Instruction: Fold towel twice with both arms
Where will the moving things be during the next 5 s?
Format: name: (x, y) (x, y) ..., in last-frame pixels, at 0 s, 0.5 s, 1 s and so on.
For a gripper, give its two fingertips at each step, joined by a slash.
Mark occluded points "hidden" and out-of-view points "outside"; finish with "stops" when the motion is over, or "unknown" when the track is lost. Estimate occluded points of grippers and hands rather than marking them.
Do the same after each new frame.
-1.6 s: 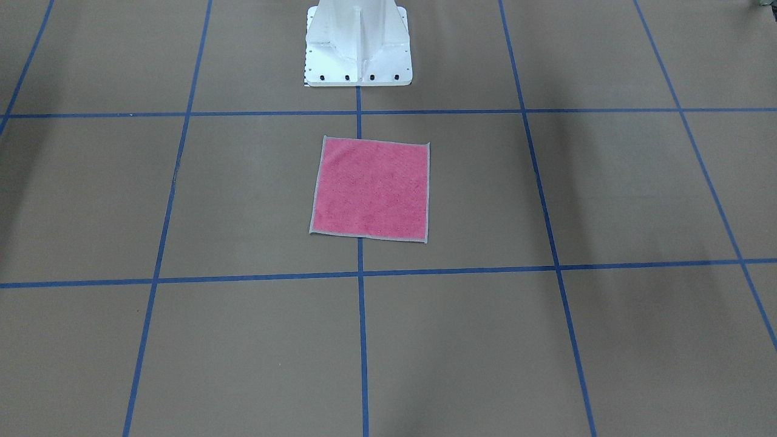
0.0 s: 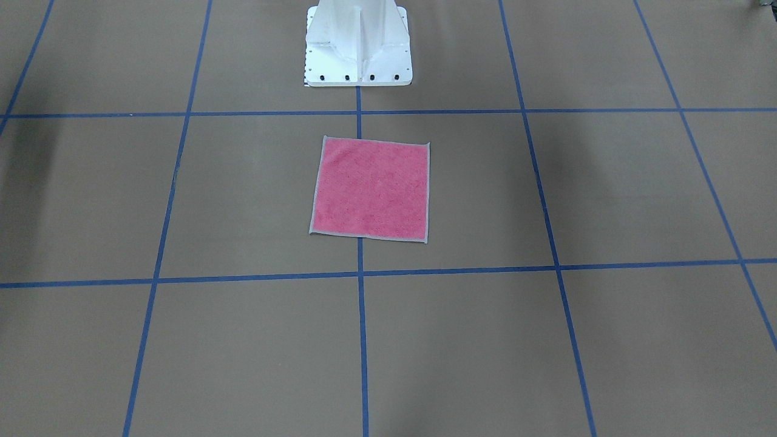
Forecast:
robot's left gripper: outside outside/(757, 203) (671, 212)/(629, 197) (550, 188)/(514, 181) (473, 163)/(439, 157) (441, 149)/(413, 145) (438, 151)/(413, 148) (436, 151)/(411, 148) (428, 149)/(410, 148) stops
robot's right gripper: outside outside (49, 186)/(2, 183) (138, 157)/(101, 150) (216, 138)/(186, 130) (244, 127)/(216, 119) (248, 125)/(220, 118) stops

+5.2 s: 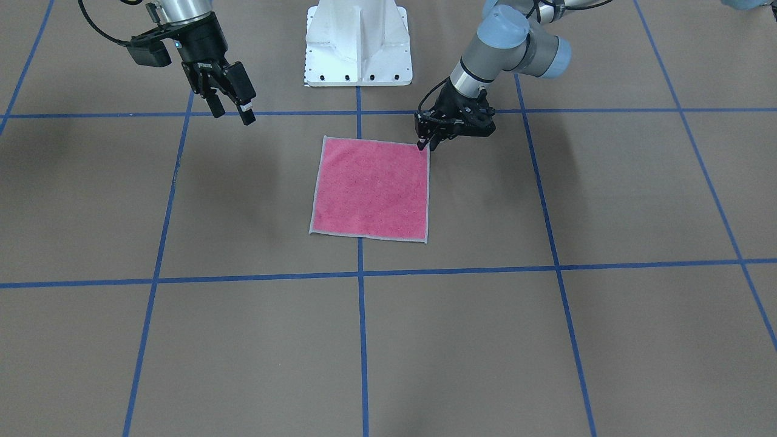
robot's right gripper: (250, 124)/(222, 117) (250, 124)/(222, 117) (265, 122)/(237, 116) (306, 138)/(282, 130) (326, 144)/(308, 135) (332, 145)/(315, 135) (331, 147)/(315, 138) (332, 148)/(317, 139) (334, 147)/(319, 138) stops

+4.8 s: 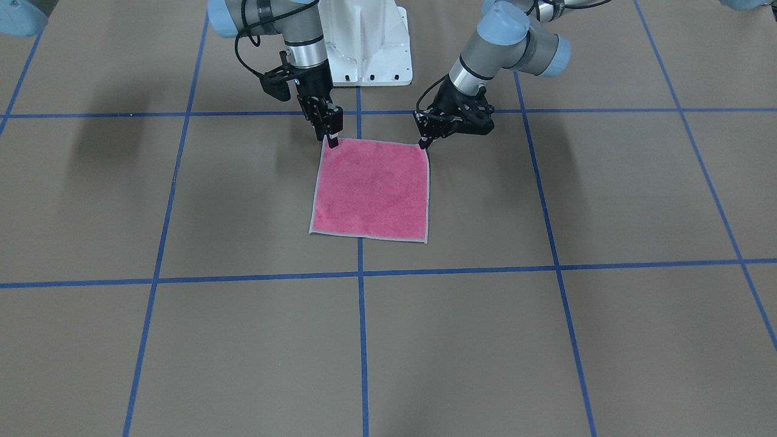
pink and grey towel: (373, 189) (372, 189) (372, 188) (370, 187) (369, 185) (369, 193) (369, 201) (369, 206) stops
robot's left gripper: (419, 151)/(419, 151) (418, 151)/(418, 151) (416, 150)/(416, 150) (411, 139)/(411, 139) (416, 146)/(416, 146) (418, 162)/(418, 162) (414, 178)/(414, 178) (419, 196)/(419, 196) (416, 205)/(416, 205) (416, 210)/(416, 210) (419, 214)/(419, 214)
robot's right gripper: (334, 147)/(323, 140) (332, 146)/(326, 142) (328, 142)/(328, 142) (319, 136)/(319, 136) (313, 142)/(313, 142) (307, 160)/(307, 160) (308, 172)/(308, 172) (310, 186)/(310, 186) (310, 194)/(310, 193) stops

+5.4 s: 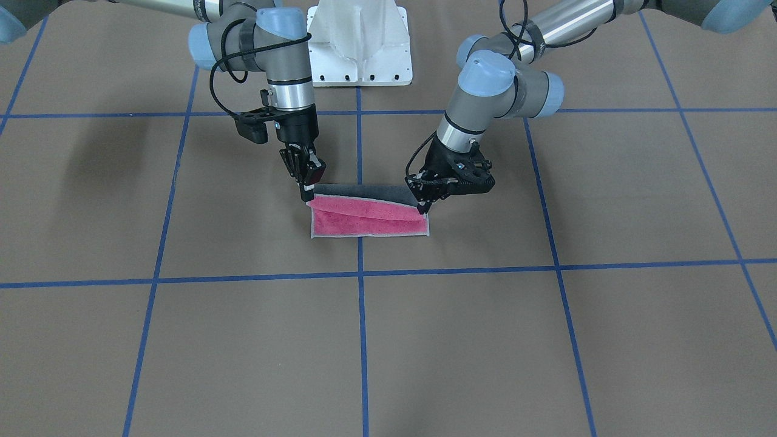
robot's left gripper: (420, 216)/(420, 216) (422, 217)/(422, 217) (426, 222)/(426, 222) (436, 223)/(415, 225) (449, 222)/(411, 223) (441, 217)/(404, 217) (420, 219)/(401, 219) (402, 211)/(402, 211) (402, 213)/(402, 213) (403, 229)/(403, 229) (415, 254)/(415, 254)
robot's right gripper: (308, 201)/(308, 201) (307, 202)/(307, 202) (307, 204)/(304, 203) (315, 208)/(294, 197) (314, 209)/(285, 195) (298, 220)/(266, 206) stops

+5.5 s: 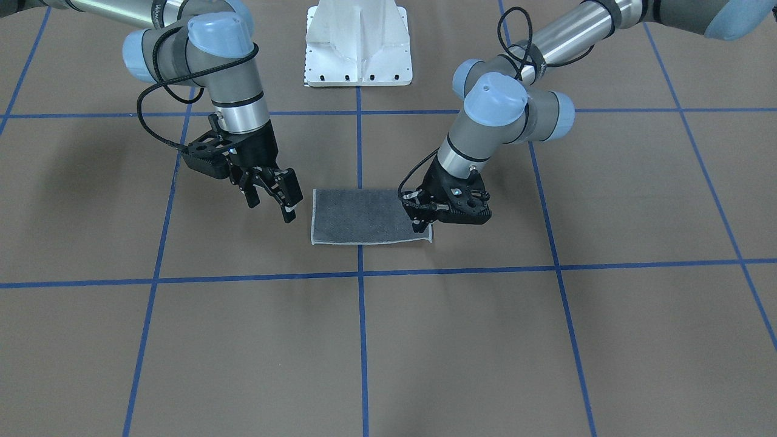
robot's left gripper: (416, 235)/(415, 235) (444, 201)/(418, 199) (436, 184)/(402, 184) (438, 189)/(410, 195) (437, 194)/(413, 201) (431, 197)/(414, 202) stops
robot's right gripper: (289, 221)/(256, 207) (255, 231)/(217, 218) (187, 245)/(143, 235) (147, 251)/(99, 243) stops

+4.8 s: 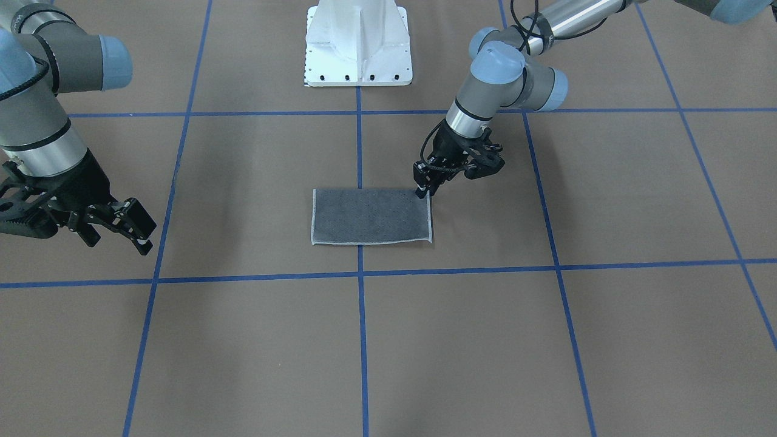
pink and grey towel: (371, 216) (372, 216) (372, 215) (376, 214) (394, 211) (406, 208) (397, 208) (387, 208) (379, 209) stops
robot's left gripper: (426, 198)/(417, 200) (426, 198)/(419, 200) (425, 199)/(420, 200) (426, 196)/(425, 196) (452, 188)/(451, 188) (457, 192)/(456, 192) (424, 192)/(423, 192) (375, 189)/(375, 189) (355, 195)/(355, 195) (350, 190)/(349, 190) (354, 187)/(339, 186)
robot's right gripper: (146, 250)/(98, 243) (147, 250)/(98, 243) (147, 250)/(98, 243) (145, 251)/(97, 243) (117, 261)/(65, 255) (23, 276)/outside outside outside stops

